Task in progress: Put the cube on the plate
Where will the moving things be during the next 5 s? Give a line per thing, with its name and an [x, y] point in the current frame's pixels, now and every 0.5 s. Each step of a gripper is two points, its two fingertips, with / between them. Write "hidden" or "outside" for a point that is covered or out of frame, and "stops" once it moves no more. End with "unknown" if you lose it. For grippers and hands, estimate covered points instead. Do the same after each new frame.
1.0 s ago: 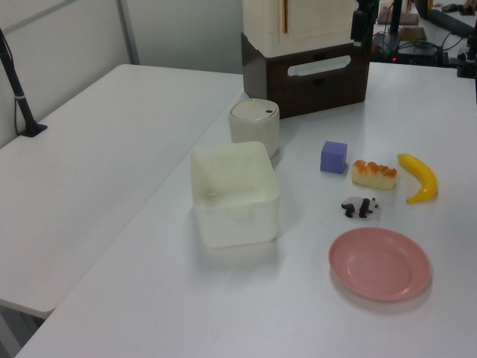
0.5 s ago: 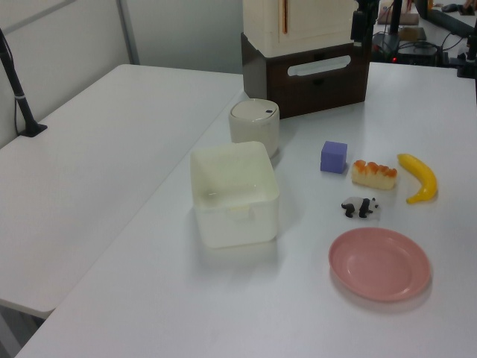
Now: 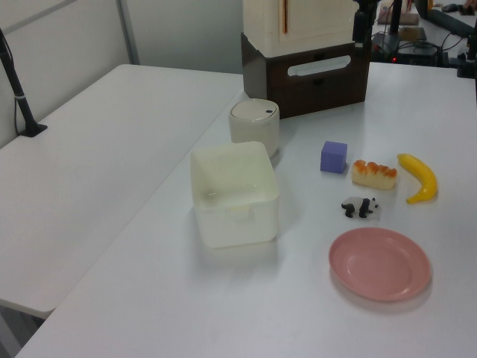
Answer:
purple cube: [334, 157] [334, 157] [334, 157] [334, 157] [334, 157] [331, 161] [326, 165] [343, 194] [374, 225] [399, 259] [400, 261]
gripper: [367, 42]/[360, 57] [365, 46]/[360, 61] [360, 72]/[356, 88] [352, 109]/[348, 125] [341, 137]/[335, 155] [335, 156]/[331, 167] [324, 158]/[324, 171] [339, 188]/[345, 204] [367, 212]/[382, 232] [352, 183]/[363, 211] [337, 98]/[330, 118]

